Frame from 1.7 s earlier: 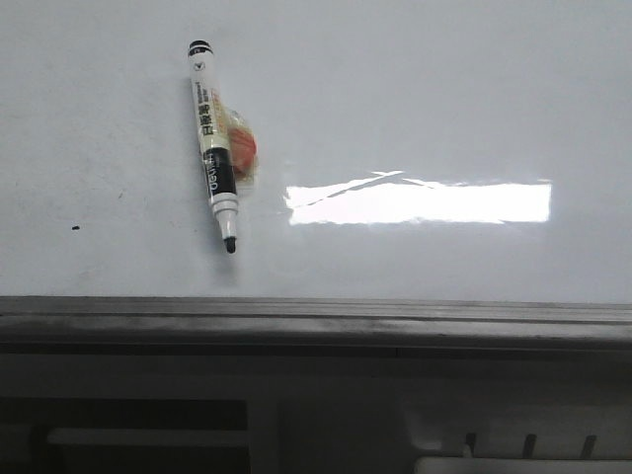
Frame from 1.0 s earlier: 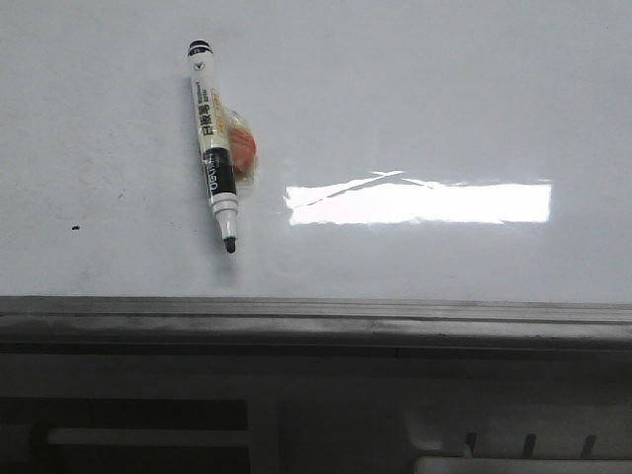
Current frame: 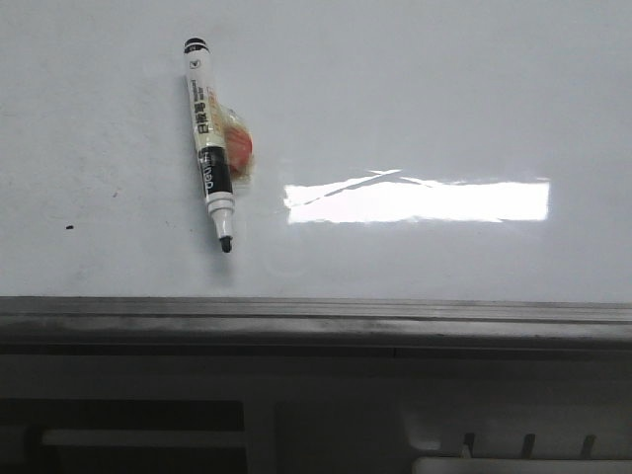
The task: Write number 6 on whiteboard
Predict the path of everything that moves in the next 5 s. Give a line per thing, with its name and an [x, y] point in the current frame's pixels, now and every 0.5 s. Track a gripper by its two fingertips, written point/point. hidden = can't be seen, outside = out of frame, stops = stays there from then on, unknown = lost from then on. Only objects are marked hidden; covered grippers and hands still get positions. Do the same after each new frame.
whiteboard marker with taped red magnet: [214, 142] [214, 142] [214, 142] [216, 142] [237, 190] [266, 201] [285, 173] [280, 176] [269, 199] [250, 225] [389, 50]
left gripper: outside outside [110, 113]/[67, 148] [218, 171]/[177, 185] [213, 285]/[201, 266] [207, 320]/[206, 283] [210, 287]/[216, 241] [200, 288]/[210, 237] [186, 315]/[196, 257] [188, 324]/[208, 214] outside
right gripper: outside outside outside outside outside outside [404, 130]/[432, 90] [259, 146]/[321, 118] [194, 212]/[260, 179] [209, 208]/[261, 188] outside

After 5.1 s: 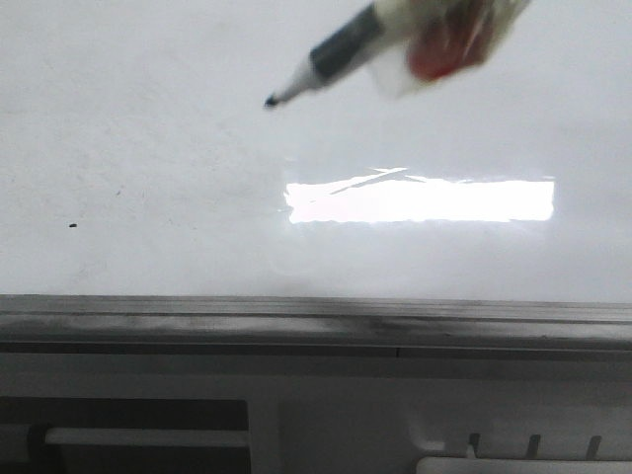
whiteboard marker with taped red magnet: [425, 5] [450, 53] [442, 53] [410, 137] [414, 173] [419, 177] [432, 174] [451, 167] [463, 131] [475, 87] [486, 43]
right gripper: outside [448, 28]/[468, 28] [435, 29]/[458, 29] [401, 113]/[427, 113] [408, 147]/[433, 148] [414, 150]/[439, 151] [429, 144]/[453, 146] [450, 134]/[473, 137] outside outside outside

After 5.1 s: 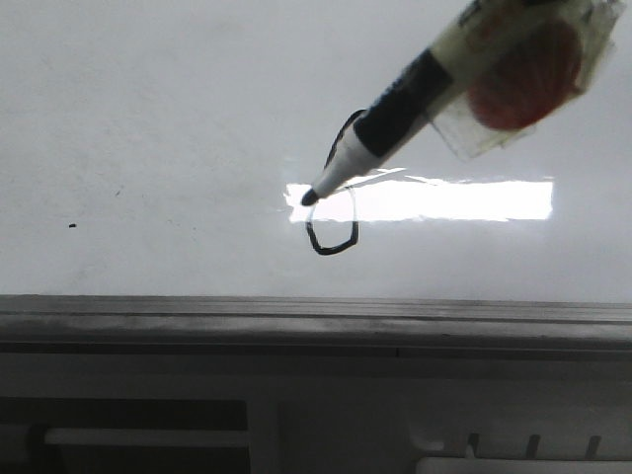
whiteboard marker with taped red magnet: [489, 35] [433, 13] [395, 24] [389, 98] [384, 128] [320, 65] [220, 35] [174, 67] [191, 103] [200, 111] [197, 111]
left gripper: outside outside [339, 170]/[305, 126] [342, 214]/[324, 153] [345, 241]/[328, 179] [319, 139]/[291, 111] [238, 89]/[208, 84] [192, 121]/[166, 120] [208, 156]/[182, 154] [217, 163]/[192, 161] [249, 151]/[187, 163]
right gripper: outside outside outside [419, 26]/[460, 20] [423, 69]/[464, 61] outside outside outside outside outside outside

